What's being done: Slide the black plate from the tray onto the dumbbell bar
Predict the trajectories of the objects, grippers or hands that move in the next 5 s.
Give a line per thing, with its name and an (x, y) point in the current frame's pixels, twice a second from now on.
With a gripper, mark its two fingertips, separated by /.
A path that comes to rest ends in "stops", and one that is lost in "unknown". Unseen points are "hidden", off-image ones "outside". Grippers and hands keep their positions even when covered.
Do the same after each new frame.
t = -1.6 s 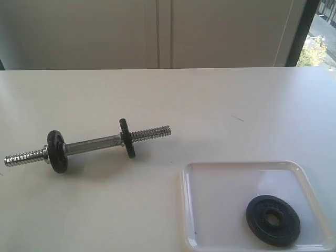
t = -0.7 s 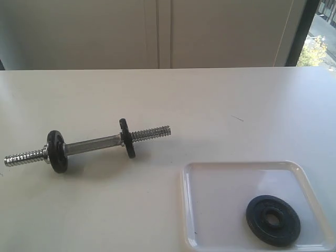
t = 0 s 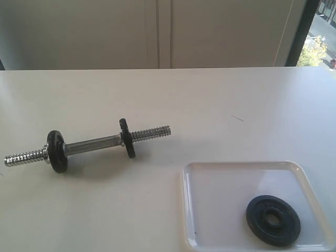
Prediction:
robot's left gripper: outside outside outside outside outside outside (72, 135)/(73, 137) (94, 123)/(99, 162) (103, 133)/(108, 167) (104, 133)/(110, 166) (106, 140)/(109, 159)

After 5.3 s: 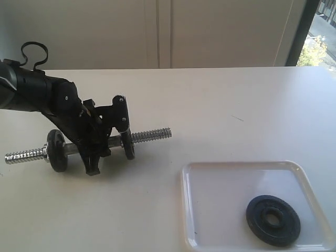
chrome dumbbell bar with plates: (91, 145) (90, 147) (88, 149) (86, 153) (83, 155) (84, 157) (85, 160) (85, 162) (88, 163) stops
robot's left gripper: (106, 143)/(109, 157) (105, 144)/(109, 156) (103, 144)/(109, 156) (101, 146)/(107, 158) (96, 149)/(103, 160) (97, 152)/(104, 164) (97, 156)/(103, 168) (97, 158)/(102, 170) (102, 160)/(107, 173) stops
robot's right gripper: outside outside outside outside outside outside (331, 140)/(331, 140) (280, 171)/(280, 171) (278, 188)/(278, 188) (252, 212)/(292, 182) (259, 226)/(298, 197)

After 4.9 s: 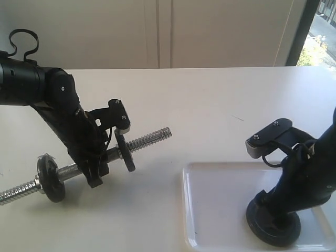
black weight plate: (273, 220) (273, 220) (273, 220) (274, 218) (275, 216) (242, 173) (206, 135) (186, 127) (176, 128) (174, 127) (177, 124)
robot's right gripper: (259, 222)/(299, 191) (257, 234)/(295, 205) (255, 240)/(293, 212) (255, 238)/(294, 211) (255, 232)/(294, 211) (239, 198)/(281, 185) (190, 131)/(218, 136) (175, 113)/(191, 135) (164, 116)/(179, 140) (160, 116)/(175, 140) (158, 117)/(173, 140)

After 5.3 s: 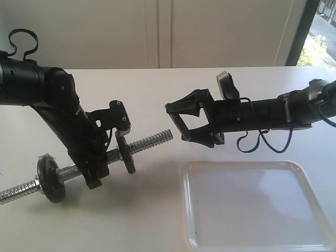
black weight plate: (178, 122) (175, 124) (172, 125) (170, 126) (167, 127) (164, 128) (162, 127) (160, 125) (150, 127) (139, 133) (136, 136)
chrome dumbbell bar with plates: (87, 165) (88, 163) (88, 163) (88, 163) (88, 163) (87, 163) (86, 162) (86, 162) (93, 160) stops
robot's left gripper: (102, 162)/(107, 175) (102, 161)/(108, 173) (102, 161)/(108, 173) (103, 159)/(110, 171) (103, 159)/(110, 171) (103, 160)/(109, 171) (101, 160)/(107, 172) (100, 159)/(107, 170) (105, 154)/(112, 165) stops
robot's right gripper: (165, 110)/(179, 135) (164, 111)/(178, 136) (159, 114)/(173, 138) (158, 113)/(173, 138) (154, 115)/(169, 140) (150, 116)/(166, 141) (147, 115)/(163, 140) (146, 112)/(161, 139) (137, 112)/(151, 142) (124, 120)/(140, 149) (119, 124)/(136, 152)

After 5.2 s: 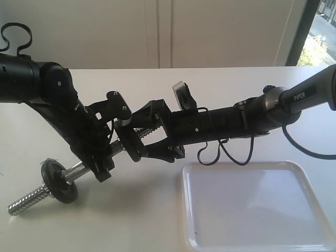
black weight plate: (135, 137) (135, 137) (135, 137) (134, 137) (134, 137) (134, 137) (134, 138) (135, 139) (137, 145) (138, 150) (138, 150)
chrome dumbbell bar with plates: (93, 161) (93, 161) (93, 160) (93, 159) (93, 159) (93, 160) (93, 160) (93, 161) (92, 164) stops
robot's left gripper: (105, 155)/(112, 167) (105, 155)/(112, 167) (105, 155)/(112, 167) (105, 154)/(112, 166) (105, 154)/(112, 166) (105, 154)/(112, 166) (105, 154)/(112, 166) (105, 154)/(112, 165) (106, 161)/(114, 172) (106, 163)/(113, 174) (108, 150)/(119, 164)
robot's right gripper: (119, 125)/(136, 151) (119, 126)/(137, 152) (118, 127)/(137, 151) (117, 131)/(137, 153) (129, 130)/(147, 149) (159, 126)/(178, 150) (195, 83)/(195, 83) (208, 93)/(208, 93) (200, 90)/(200, 90) (196, 89)/(196, 89) (196, 88)/(196, 88)

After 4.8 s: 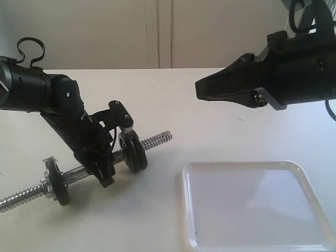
robot's left gripper: (106, 163)/(113, 174) (109, 145)/(121, 160) (109, 144)/(121, 160) (108, 129)/(120, 145) (103, 125)/(105, 127) (62, 105)/(64, 106) (5, 107)/(7, 108) outside outside outside outside
robot's right gripper: (196, 88)/(196, 88) (196, 89)/(196, 89) (196, 89)/(196, 89) (196, 88)/(196, 88) (196, 88)/(196, 88) (204, 91)/(204, 91) (229, 90)/(229, 90) (268, 64)/(268, 64) (275, 84)/(275, 84) stops

